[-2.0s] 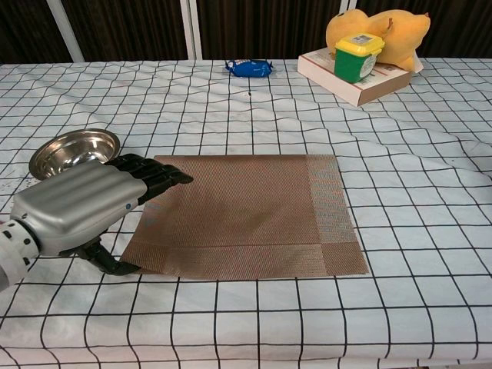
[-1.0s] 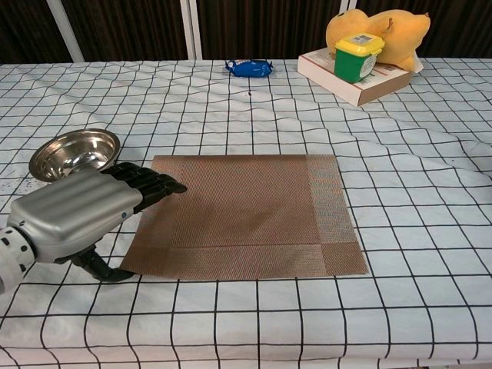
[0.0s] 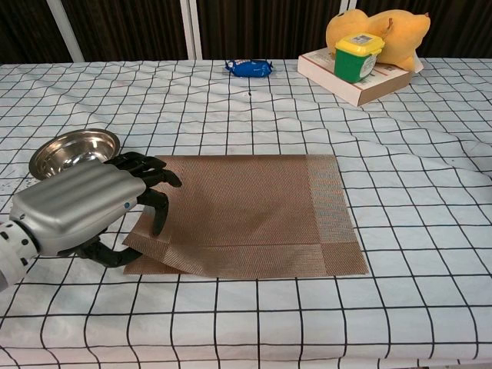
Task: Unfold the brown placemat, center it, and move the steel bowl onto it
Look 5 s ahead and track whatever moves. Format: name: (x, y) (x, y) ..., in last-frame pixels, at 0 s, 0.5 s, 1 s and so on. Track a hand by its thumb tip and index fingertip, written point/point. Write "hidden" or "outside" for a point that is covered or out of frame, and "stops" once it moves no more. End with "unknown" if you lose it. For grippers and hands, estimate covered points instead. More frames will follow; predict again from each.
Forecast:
brown placemat: (244, 218) (244, 218) (236, 221) (227, 229) (226, 234) (225, 218) (224, 182) (220, 189) (221, 200) stops
left robot hand: (141, 252)/(156, 234) (143, 244)/(152, 233) (127, 241)/(135, 232) (115, 242)/(123, 234) (122, 228)/(127, 219) (143, 143)/(145, 130) (143, 65)/(142, 52) (133, 64)/(130, 29) (124, 88)/(115, 15) outside outside

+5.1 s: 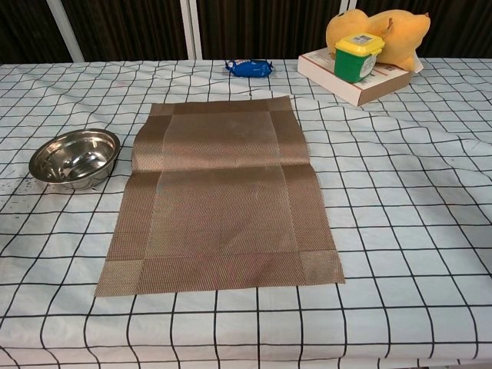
brown placemat: (221, 200) (221, 200) (221, 200) (221, 200) (221, 200) (221, 200) (220, 198) (219, 195) (218, 191) (216, 187) (213, 184)
right robot hand: outside (394, 232)/(353, 125) (358, 264)/(311, 160) (343, 284)/(298, 180) (338, 291)/(295, 189) (330, 290)/(291, 191) (314, 283)/(280, 191) (308, 266)/(278, 187) (311, 261)/(285, 198) (314, 250)/(291, 199) (318, 231)/(296, 190)

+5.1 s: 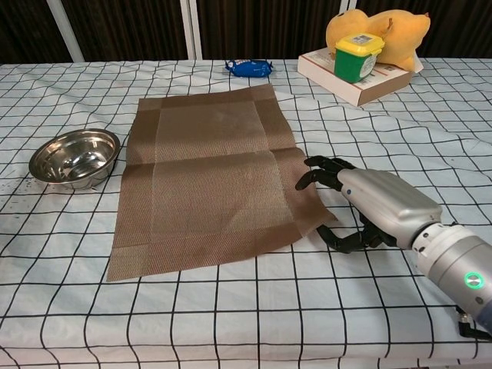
brown placemat: (213, 183) (213, 183) (214, 185) (256, 195) (307, 207) (356, 173) (372, 164) stops
right robot hand: (318, 228)/(297, 188) (313, 221)/(308, 212) (315, 219)/(312, 214) (375, 203)/(372, 198) (450, 184)/(446, 179) (476, 113)/(474, 105) outside outside outside outside outside

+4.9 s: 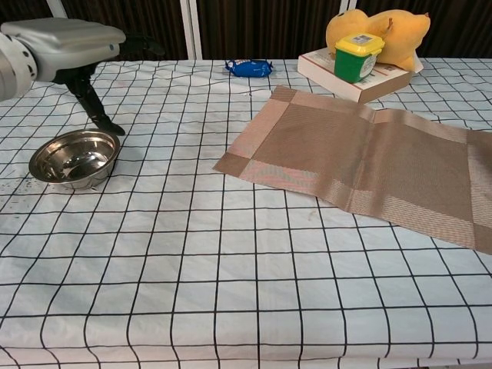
brown placemat: (372, 161) (372, 161) (372, 161) (372, 161) (372, 161) (372, 161) (373, 161) (373, 161) (374, 161) (368, 164) (354, 171)
left robot hand: (123, 133)/(163, 54) (147, 148)/(189, 78) (170, 159)/(212, 95) (199, 165)/(239, 103) (211, 173)/(251, 112) (214, 174)/(255, 115) (223, 165)/(261, 111) (235, 157)/(251, 132) (238, 153)/(241, 147) (229, 146)/(232, 140) (213, 145)/(215, 140)

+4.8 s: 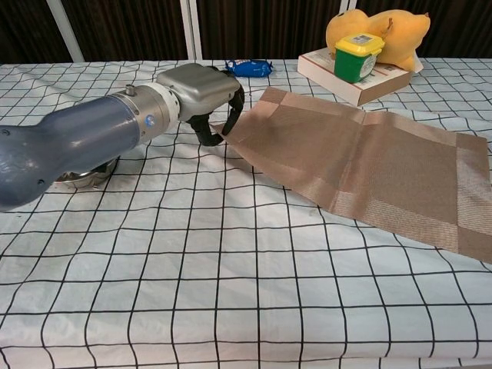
brown placemat: (363, 167) (341, 178) (335, 193) (327, 203) (310, 214) (305, 218) stops
left robot hand: (221, 139)/(224, 134) (200, 154)/(202, 149) (207, 211)/(210, 207) (189, 239)/(194, 234) (153, 250)/(169, 239) (138, 271)/(199, 228) (130, 249)/(205, 184) (66, 175)/(109, 121) (29, 167)/(53, 130) (30, 185)/(52, 153) (65, 184)/(75, 169)

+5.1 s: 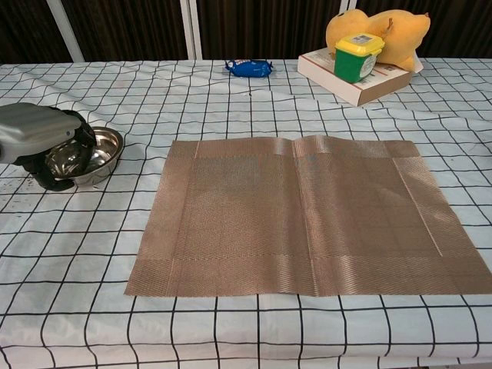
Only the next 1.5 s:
steel bowl: (79, 157) (103, 150) (148, 102) (260, 146)
left robot hand: (73, 183)/(80, 171) (78, 161)/(81, 156) (119, 112)/(122, 106) (229, 155)/(232, 149)

